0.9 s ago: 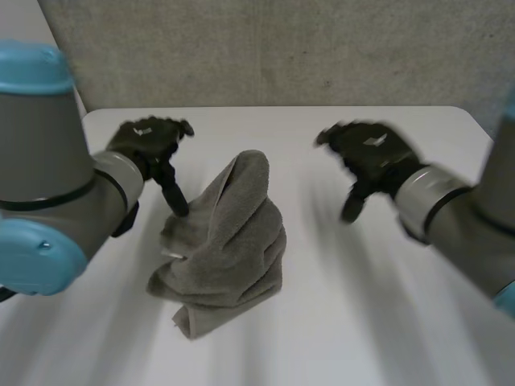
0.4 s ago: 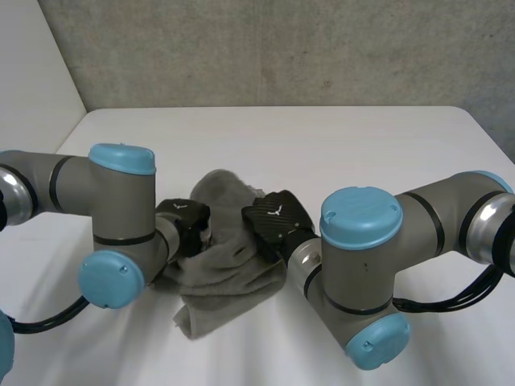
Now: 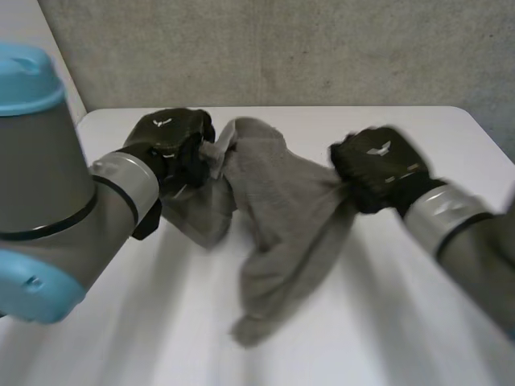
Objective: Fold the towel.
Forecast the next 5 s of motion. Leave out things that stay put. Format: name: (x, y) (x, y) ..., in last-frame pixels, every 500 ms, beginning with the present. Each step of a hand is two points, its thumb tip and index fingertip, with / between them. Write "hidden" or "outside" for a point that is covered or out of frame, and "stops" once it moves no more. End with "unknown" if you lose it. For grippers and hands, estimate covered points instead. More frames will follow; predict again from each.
gray towel: (271, 215) (287, 284) (299, 294) (297, 280) (286, 214) (266, 166) (286, 214) (283, 216) (276, 218) (269, 220) (268, 218)
left hand: (201, 169)/(209, 147) (180, 228)/(193, 199) (188, 265)/(200, 239) (185, 239)/(195, 212) (172, 147)/(181, 119) (182, 172)/(191, 143) (165, 255)/(173, 232) (177, 262)/(194, 213) (177, 288)/(193, 245) (200, 316)/(222, 243) (206, 298)/(221, 237)
right hand: (352, 196)/(338, 173) (329, 294)/(275, 222) (378, 269)/(348, 229) (378, 248)/(360, 223) (384, 163)/(371, 144) (378, 193)/(365, 175) (401, 269)/(366, 222) (388, 273)/(368, 224) (395, 269)/(379, 241) (396, 266)/(384, 245) (398, 259)/(388, 238)

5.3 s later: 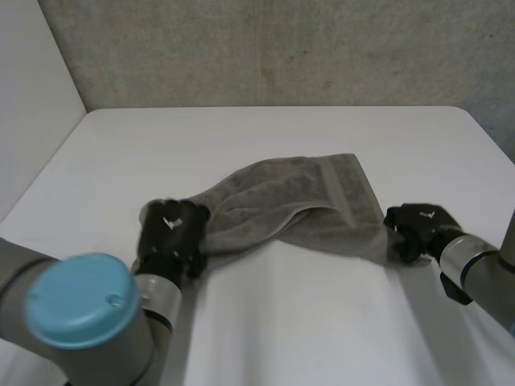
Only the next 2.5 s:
gray towel: (271, 216) (260, 169) (249, 123) (250, 105) (269, 187) (281, 198)
left hand: (197, 268)/(201, 240) (150, 160)/(155, 134) (102, 53)/(109, 29) (104, 110)/(108, 93) (108, 201)/(112, 178) (80, 178)/(92, 149)
right hand: (401, 253)/(392, 232) (422, 138)/(415, 119) (444, 22)/(438, 6) (422, 110)/(411, 84) (439, 187)/(425, 167) (488, 161)/(470, 138)

